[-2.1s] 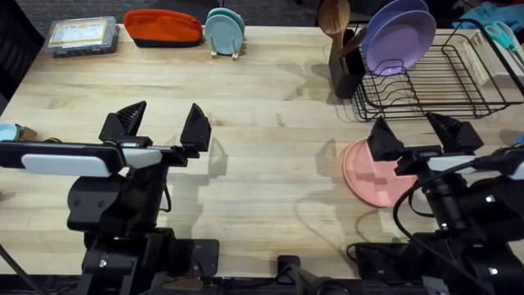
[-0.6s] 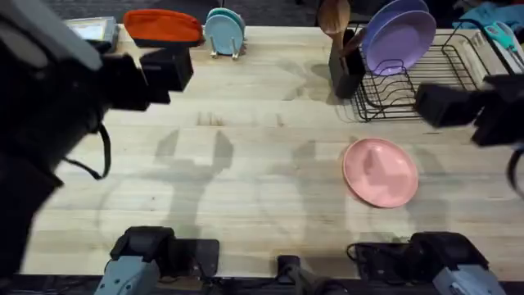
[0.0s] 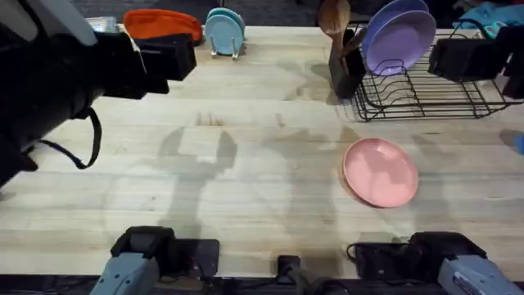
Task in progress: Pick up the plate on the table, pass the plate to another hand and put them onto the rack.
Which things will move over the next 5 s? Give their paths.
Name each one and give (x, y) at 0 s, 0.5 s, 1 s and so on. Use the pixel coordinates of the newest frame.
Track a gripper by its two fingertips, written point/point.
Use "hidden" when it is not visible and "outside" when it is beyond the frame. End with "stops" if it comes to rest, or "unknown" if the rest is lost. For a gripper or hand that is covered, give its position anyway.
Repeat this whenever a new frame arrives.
left gripper: (115, 45)/(187, 37) (131, 45)/(199, 39) (209, 61)/(269, 69) (321, 117)/(362, 137) (341, 159)/(383, 174) (332, 157)/(376, 159) (333, 162)/(372, 168) (337, 168)/(368, 175) (344, 172)/(360, 176) (348, 174)/(355, 175) (345, 170)/(350, 172)
right gripper: (431, 49)/(495, 37) (428, 57)/(487, 43) (451, 56)/(501, 51) (457, 54)/(504, 53) (457, 54)/(504, 53) (457, 54)/(503, 53) (454, 55)/(501, 54) (451, 57)/(499, 56) (449, 62)/(497, 60) stops

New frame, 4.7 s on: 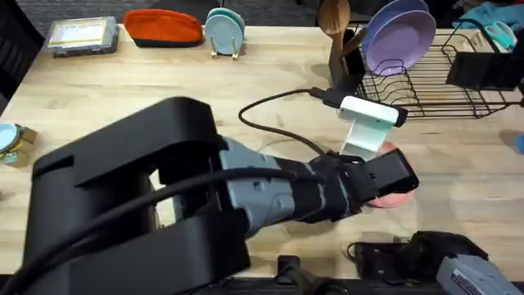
pink plate: (378, 173) (374, 170) (319, 149) (271, 96) (249, 61) (249, 59) (251, 61) (251, 61) (248, 68) (274, 63) (317, 68)
left gripper: (348, 174)/(354, 175) (342, 168)/(348, 170) (290, 140)/(295, 141) (240, 86)/(246, 84) (210, 49)/(216, 45) (205, 45)/(212, 40) (207, 46)/(214, 41) (208, 46)/(215, 41) (201, 57)/(235, 28) (167, 55)/(215, 11) (148, 51)/(202, 2)
right gripper: (448, 66)/(495, 62) (448, 65)/(495, 61) (453, 54)/(498, 56) (457, 47)/(499, 56) (425, 47)/(463, 64) (376, 43)/(400, 67) (348, 43)/(365, 64) (298, 53)/(324, 62) (289, 70)/(295, 74) (313, 62)/(316, 65) (357, 64)/(361, 67)

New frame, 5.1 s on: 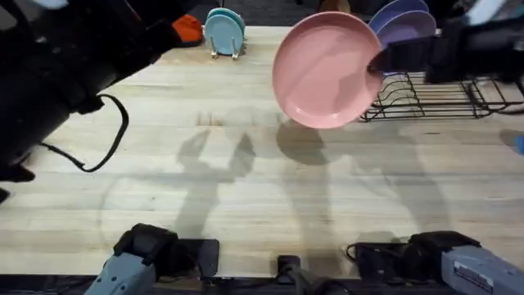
pink plate: (327, 70) (377, 60) (444, 40) (461, 25) (442, 16) (413, 31) (411, 34) (406, 45) (406, 52) stops
left gripper: (147, 51)/(201, 2) (146, 51)/(199, 2) (146, 51)/(199, 2) (131, 43)/(189, 2) (107, 31)/(171, 4) (102, 29)/(168, 4) stops
right gripper: (368, 66)/(372, 70) (421, 55)/(425, 59) outside outside (475, 7)/(479, 10) (446, 12)/(450, 15) (442, 16)/(446, 19) (435, 26)/(439, 29) (424, 46)/(438, 37) (420, 61)/(446, 37) (430, 65)/(459, 46)

